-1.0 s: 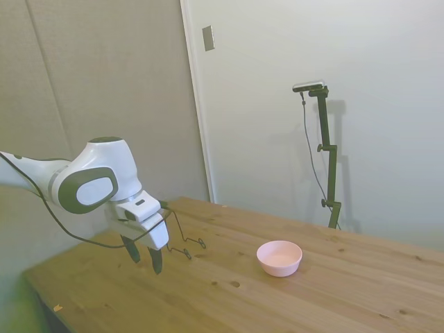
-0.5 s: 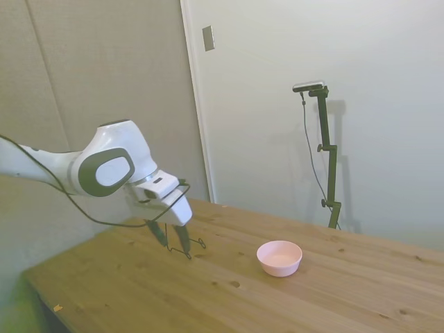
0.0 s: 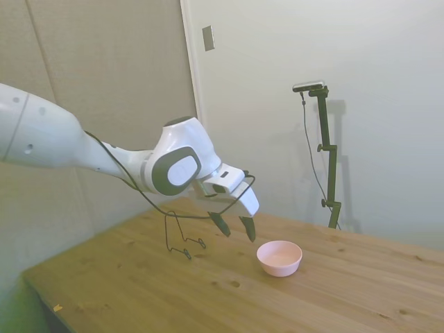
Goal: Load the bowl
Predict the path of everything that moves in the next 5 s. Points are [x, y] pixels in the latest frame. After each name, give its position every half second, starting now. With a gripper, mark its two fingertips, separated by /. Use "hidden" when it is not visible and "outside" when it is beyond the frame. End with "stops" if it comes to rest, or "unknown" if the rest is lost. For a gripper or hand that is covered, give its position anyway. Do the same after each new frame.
pink bowl: [280, 258] [280, 258] [280, 258] [280, 258] [280, 258] [270, 254] [239, 243] [198, 229] [179, 221] [179, 222] [180, 225]
gripper: [251, 237]/[229, 233] [276, 247]/[255, 242] [275, 257]/[255, 250] [270, 259]/[256, 253] [267, 259]/[261, 256] [261, 251]/[260, 251] [215, 228]/[215, 228] [174, 214]/[174, 214] [168, 211]/[168, 211] [167, 214]/[167, 214] [169, 216]/[169, 216]

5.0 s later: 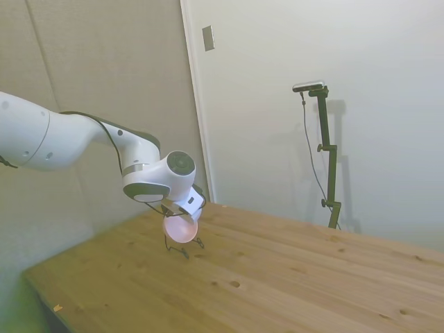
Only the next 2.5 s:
gripper: [169, 216]/[169, 216] [169, 217]/[169, 217] [171, 220]/[171, 220] [174, 220]/[173, 220] [179, 215]/[170, 208] [181, 218]/[162, 204]

